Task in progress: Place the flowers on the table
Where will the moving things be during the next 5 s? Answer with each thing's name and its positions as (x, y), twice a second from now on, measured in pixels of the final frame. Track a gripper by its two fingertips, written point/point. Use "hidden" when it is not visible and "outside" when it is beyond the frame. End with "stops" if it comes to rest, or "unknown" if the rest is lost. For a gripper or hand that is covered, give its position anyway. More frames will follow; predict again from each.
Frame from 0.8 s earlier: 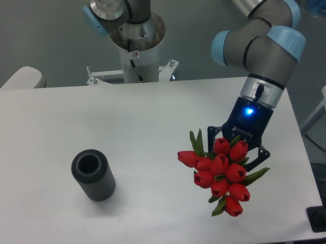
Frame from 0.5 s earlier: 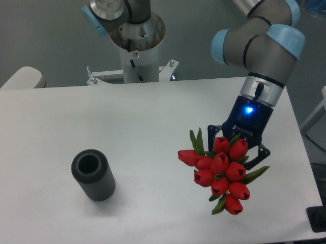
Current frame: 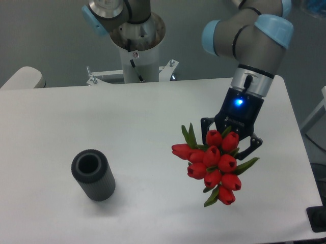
red tulip bouquet: (214, 163) (205, 166) (196, 167) (188, 157) (183, 147) (178, 150) (173, 154) stops
gripper: (222, 174)/(208, 167) (216, 165)/(203, 160) (218, 163)/(207, 159) (203, 155)/(195, 149) (195, 145)/(189, 139) (187, 145)/(181, 139) (185, 151)/(176, 140) (196, 164)/(179, 146) (220, 183)/(198, 163) (259, 179)/(232, 158) (268, 171)/(242, 150)

